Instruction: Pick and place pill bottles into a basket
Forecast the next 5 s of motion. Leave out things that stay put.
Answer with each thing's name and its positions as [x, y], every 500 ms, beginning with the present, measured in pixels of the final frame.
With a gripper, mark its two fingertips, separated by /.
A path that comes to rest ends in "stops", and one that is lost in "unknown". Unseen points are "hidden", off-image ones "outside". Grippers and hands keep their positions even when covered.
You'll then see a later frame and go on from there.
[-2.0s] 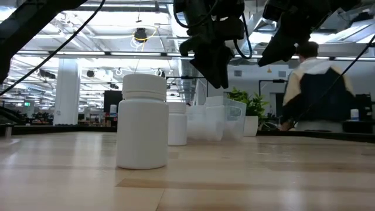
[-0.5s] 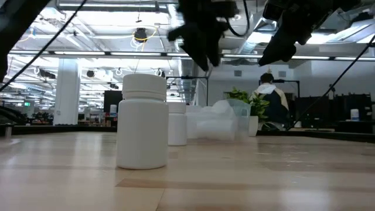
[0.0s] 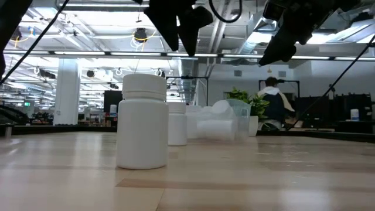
white pill bottle: [175, 124] [175, 124] [175, 124] [175, 124] [175, 124] [175, 124] [175, 124] [173, 123] [181, 94] [205, 70] [223, 72]
robot's left gripper: [193, 56]/[178, 51] [192, 70]/[175, 65] [192, 85]/[174, 80] [188, 100]/[170, 97] [186, 110]/[169, 108] [187, 110]/[169, 108] [184, 109]/[175, 108] [183, 109]/[173, 107] [186, 79]/[178, 77] [208, 58]/[203, 58] [222, 69]/[218, 67]
robot's right gripper: [264, 54]/[260, 64] [266, 56]/[261, 65] [268, 58]/[263, 67] [269, 62]/[264, 70] [271, 69]/[267, 74] stops

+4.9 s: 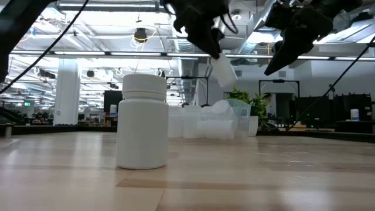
white pill bottle: [223, 70] [226, 82] [230, 94] [223, 107] stops
robot's left gripper: [224, 60]/[220, 58] [229, 81]/[225, 80] [231, 83]/[226, 81] [226, 86]/[219, 84] [205, 76]/[195, 72] [181, 61]/[162, 53] [164, 29]/[122, 13] [169, 24]/outside [161, 56]/[109, 37] [176, 67]/[115, 47] [178, 89]/[116, 75]
robot's right gripper: [269, 70]/[265, 75] [270, 72]/[267, 76] [270, 72]/[267, 76] [270, 72]/[267, 76] [270, 71]/[267, 76] [287, 47]/[274, 58] outside/[314, 13] outside/[318, 11] outside/[314, 13] stops

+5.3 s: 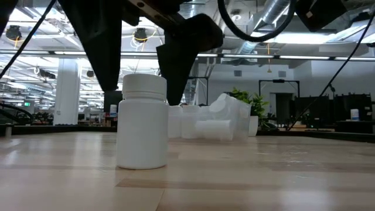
white pill bottle: [143, 122] [142, 122] [143, 122] [151, 114] [163, 80] [178, 54] [200, 63] [206, 76] [205, 87] [206, 92] [206, 97]
robot's left gripper: [175, 102]/[112, 89] [155, 129]/[86, 116] [152, 127]/[105, 119] [160, 126]/[123, 119] [159, 98]/[126, 91] [191, 53]/[175, 49] [202, 70]/[196, 66] [205, 76]/[201, 68] [205, 94]/[201, 87] [205, 93]/[200, 85] [205, 95]/[200, 89]
robot's right gripper: outside/[314, 12] outside/[313, 13] outside/[308, 13] outside/[306, 14] outside/[307, 14] outside/[304, 17] [296, 28]/[280, 41] [274, 49]/[266, 58] [269, 53]/[263, 61] stops

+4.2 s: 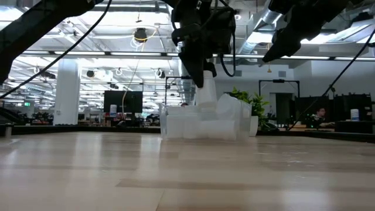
white pill bottle: [206, 90] [206, 94] [206, 99] [206, 103] stops
robot's left gripper: [205, 94]/[201, 87] [205, 94]/[199, 86] [205, 96]/[200, 90] [204, 97]/[198, 92] [200, 99]/[193, 94] [194, 62]/[189, 55] outside [145, 29]/[134, 4] [135, 43]/[122, 18] [113, 19]/outside [84, 27]/outside
robot's right gripper: [270, 53]/[264, 61] [270, 53]/[264, 61] [270, 53]/[264, 61] [272, 51]/[265, 61] [272, 51]/[265, 61] [271, 52]/[264, 60] [272, 51]/[264, 60] [294, 53]/[284, 62] [320, 30]/[309, 44] [326, 27]/[310, 41] [323, 50]/[309, 62]

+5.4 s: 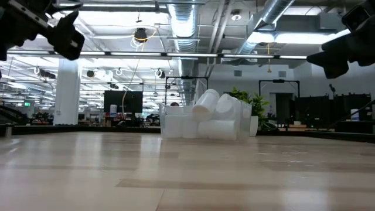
robot's left gripper: [74, 10]/outside [78, 31]/[47, 1] [84, 42]/[57, 18] stops
robot's right gripper: [321, 49]/[307, 60] [327, 49]/[310, 58] [329, 49]/[312, 61] [351, 48]/[328, 66] stops

